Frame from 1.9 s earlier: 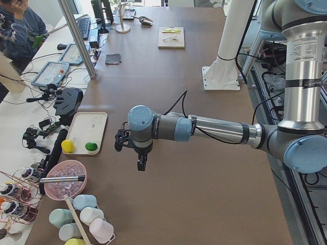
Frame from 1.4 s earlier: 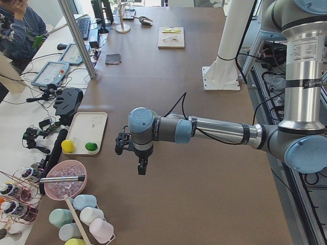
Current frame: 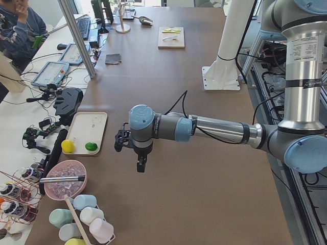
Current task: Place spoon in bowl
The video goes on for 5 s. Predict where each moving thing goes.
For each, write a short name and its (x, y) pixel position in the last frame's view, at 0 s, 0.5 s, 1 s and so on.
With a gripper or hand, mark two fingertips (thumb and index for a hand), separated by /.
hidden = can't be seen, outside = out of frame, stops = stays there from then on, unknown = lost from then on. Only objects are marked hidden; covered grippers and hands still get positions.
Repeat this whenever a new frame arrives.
light green bowl: hidden hidden hidden (147, 121) (147, 121) (147, 121) hidden hidden hidden (156, 78) (159, 74)
person's hand: (24, 7)/(18, 5) (23, 7)/(17, 5) (22, 12)/(21, 10) (22, 17)/(24, 14) (22, 17)/(24, 13) (22, 16)/(24, 12) (23, 17)/(25, 13) (23, 18)/(26, 14) (16, 15)/(17, 11) (3, 11)/(2, 7) (3, 11)/(1, 7)
robot's left gripper: (142, 169)/(145, 151) (140, 167)/(144, 150) (137, 152)/(141, 136) (139, 133)/(143, 119) (142, 131)/(146, 119) (142, 131)/(146, 121) (143, 134)/(145, 127) (146, 129)/(146, 128) (147, 111)/(147, 110) (157, 87)/(157, 87) (165, 77)/(165, 76)
robot's right gripper: (166, 7)/(165, 3) (165, 7)/(165, 4) (164, 8)/(164, 6) (164, 11)/(162, 9) (164, 15)/(162, 14) (165, 18)/(162, 17) (165, 20)/(163, 18) (165, 20)/(162, 18) (165, 22)/(163, 20) (167, 31)/(165, 27) (167, 37)/(165, 33)

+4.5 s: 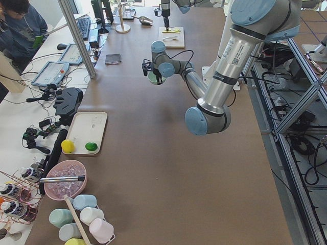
light green bowl: (156, 78) (159, 74) (162, 70) (163, 69) stops
white spoon: (171, 38) (171, 38) (171, 38) (171, 38) (171, 38) (168, 44) (163, 53) (159, 62) (160, 68) stops
person's hand: (3, 11)/(1, 7) (3, 11)/(1, 7) (4, 11)/(2, 7) (5, 11)/(2, 7) (5, 11)/(2, 7) (5, 11)/(3, 7) (6, 11)/(3, 7) (6, 11)/(3, 7) (6, 11)/(3, 7) (22, 23)/(22, 22) (41, 38)/(44, 40)
robot's left gripper: (158, 86)/(158, 85) (166, 76)/(165, 76) (166, 75)/(166, 74) (166, 75)/(166, 74) (165, 77)/(163, 71) (157, 81)/(157, 72) (148, 98)/(148, 87) (144, 106)/(145, 95) (144, 107)/(145, 96) (142, 107)/(143, 96) (134, 125)/(138, 113)
robot's right gripper: (167, 31)/(166, 27) (167, 37)/(165, 33) (166, 40)/(165, 36) (167, 40)/(166, 37) (166, 39)/(166, 38) (160, 41)/(160, 40) (152, 49)/(153, 48) (152, 60)/(153, 59) (152, 64)/(154, 62) (150, 52)/(153, 48) (152, 29)/(153, 25)

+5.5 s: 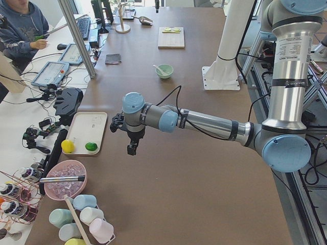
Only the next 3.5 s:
robot's left gripper: (134, 152)/(141, 137) (137, 162)/(144, 146) (141, 161)/(147, 144) (144, 164)/(149, 146) (146, 163)/(151, 146) (144, 169)/(150, 152) (141, 171)/(147, 154) (141, 180)/(146, 162)
robot's right gripper: (157, 14)/(156, 9) (160, 6)/(159, 2) (163, 3)/outside stops

